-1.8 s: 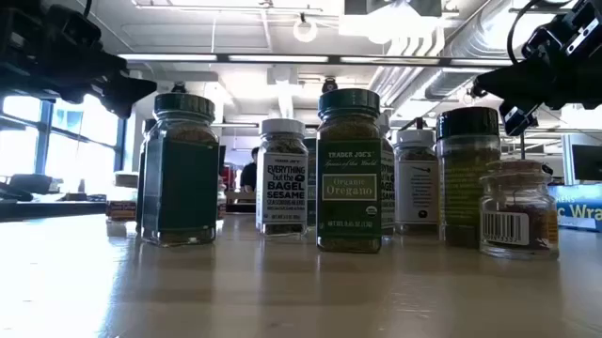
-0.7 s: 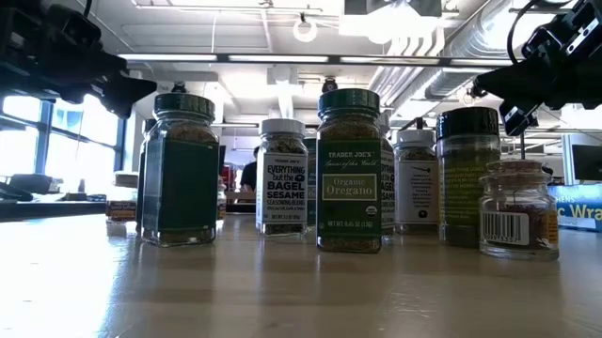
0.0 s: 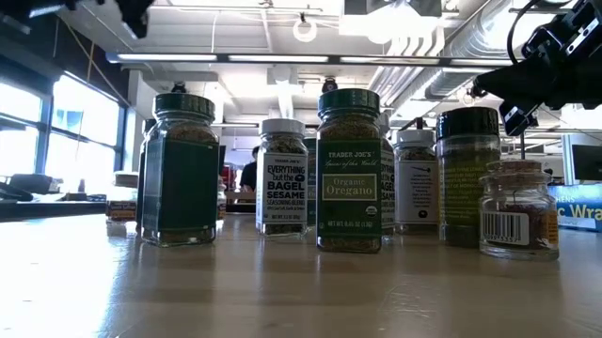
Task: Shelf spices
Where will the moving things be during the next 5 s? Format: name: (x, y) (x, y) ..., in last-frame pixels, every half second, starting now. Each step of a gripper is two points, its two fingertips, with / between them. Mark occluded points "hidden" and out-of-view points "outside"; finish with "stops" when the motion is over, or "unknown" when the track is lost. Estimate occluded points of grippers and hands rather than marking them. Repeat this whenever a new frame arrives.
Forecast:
small corked saffron jar: (213, 198) (213, 198) (213, 198) (218, 198) (225, 199) (230, 199) (234, 199) (238, 200) (241, 200) hidden (249, 166)
robot's left gripper: outside outside (251, 62)/(264, 32) (240, 124)/(231, 111) (215, 186)/(202, 185) (226, 193)/(214, 193) (248, 190)/(236, 189) (256, 190)/(245, 192) (248, 197)/(241, 197) (272, 121)/(274, 119) (247, 161)/(252, 160)

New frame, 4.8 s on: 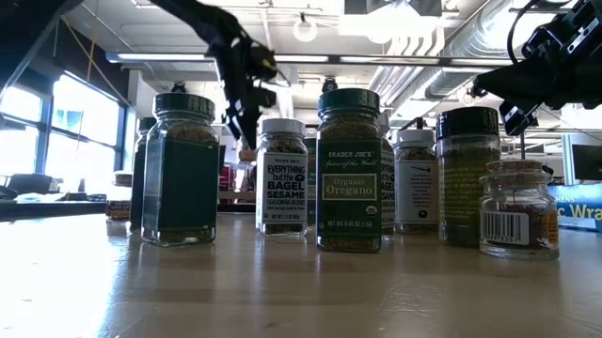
small corked saffron jar: (247, 162) (252, 173) (255, 180) stops
small corked saffron jar: (124, 196) (124, 196) (124, 196) (124, 196) (124, 196) (124, 196) (124, 196) (122, 194) (152, 157) (254, 95) (259, 157)
robot's left gripper: (247, 150)/(252, 148) (251, 177)/(257, 177) (255, 180)/(262, 180) (254, 163)/(263, 162) (225, 67)/(225, 56) (142, 97)/(122, 87) (133, 175)/(106, 173) (142, 201)/(118, 202) (151, 147)/(139, 140) (277, 93)/(282, 85) (254, 160)/(259, 161)

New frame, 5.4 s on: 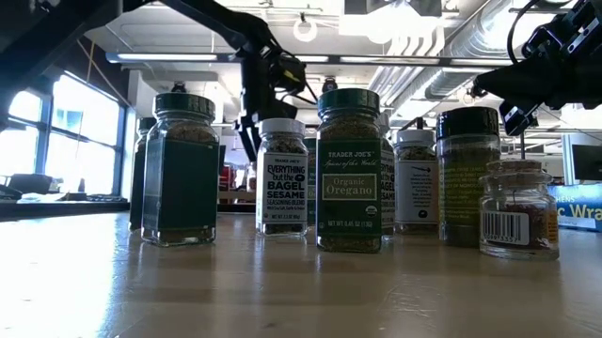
robot's left gripper: (253, 162)/(259, 163) (251, 161)/(258, 163) (249, 160)/(254, 163) (248, 151)/(253, 154) (260, 102)/(265, 100) (240, 77)/(243, 70) (266, 92)/(265, 75) (273, 101)/(271, 73) (303, 60)/(324, 34) (290, 26)/outside (223, 26)/(244, 6)
robot's right gripper: (476, 83)/(476, 83) (476, 83)/(476, 83) (476, 83)/(476, 83) (476, 83)/(476, 83) (476, 83)/(476, 83) (476, 83)/(476, 83) (476, 83)/(476, 83) (476, 83)/(476, 83) (476, 83)/(476, 83) (474, 46)/(474, 46) outside

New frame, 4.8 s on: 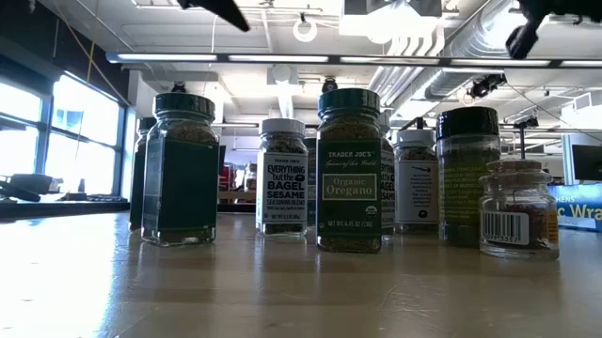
small corked saffron jar: hidden hidden hidden hidden hidden hidden (382, 43) hidden hidden (260, 176) (259, 176)
robot's left gripper: (249, 31)/(273, 4) (193, 18)/(209, 2) (167, 7)/outside (161, 7)/outside (160, 7)/outside (161, 6)/outside (164, 5)/outside (146, 9)/outside stops
robot's right gripper: outside (549, 9)/(548, 10) (562, 120)/(541, 143) (515, 192)/(503, 192) (492, 210)/(482, 209) (531, 156)/(521, 165) (375, 28)/(376, 44) (263, 136)/(272, 142) (244, 170)/(255, 174) (241, 170)/(258, 175) (253, 139)/(267, 143)

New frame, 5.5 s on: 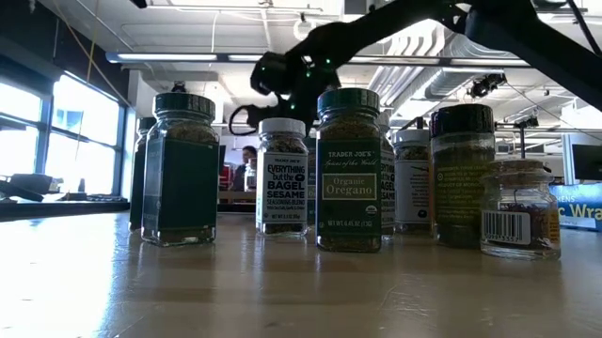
small corked saffron jar with barcode: (520, 210) (520, 210) (520, 210) (520, 210) (520, 210) (520, 210) (520, 210) (504, 210) (427, 219) (398, 221) (395, 221)
black-lidded green spice jar: (464, 177) (464, 177) (464, 177) (464, 177) (464, 177) (464, 177) (464, 177) (460, 177) (421, 174) (412, 173) (412, 173)
green-labelled oregano jar: (349, 171) (349, 171) (349, 171) (349, 171) (349, 171) (349, 171) (349, 171) (349, 171) (332, 171) stops
robot's left gripper: (146, 8)/outside (147, 7)/outside (147, 7)/outside (151, 6)/outside outside (222, 11)/outside (187, 16)/outside (183, 16)/outside (174, 4)/outside outside outside
robot's right gripper: (266, 183)/(271, 185) (251, 177)/(254, 178) (252, 174)/(255, 175) (274, 118)/(276, 119) (392, 52)/(392, 56) outside outside (549, 187)/(515, 202) (449, 90)/(409, 139) outside outside

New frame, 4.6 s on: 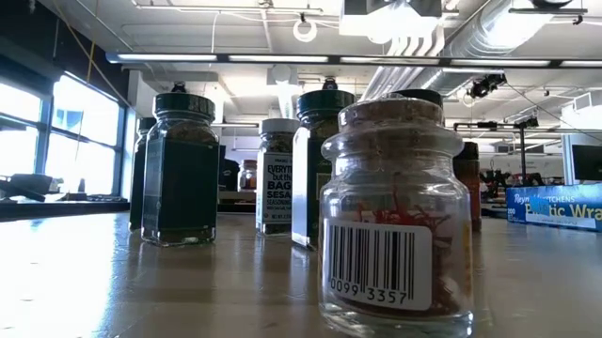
small corked saffron jar with barcode: (395, 221) (395, 221) (395, 221) (395, 221) (399, 220) (367, 149) (271, 19) (258, 100) (245, 157) (244, 174) (245, 174)
robot's left gripper: outside outside (417, 122)/(449, 32) (396, 179)/(406, 146) (411, 186)/(435, 168) (411, 209)/(441, 193) outside (260, 100)/(272, 101) (242, 153)/(258, 154) (238, 169)/(255, 170) (237, 168)/(259, 169)

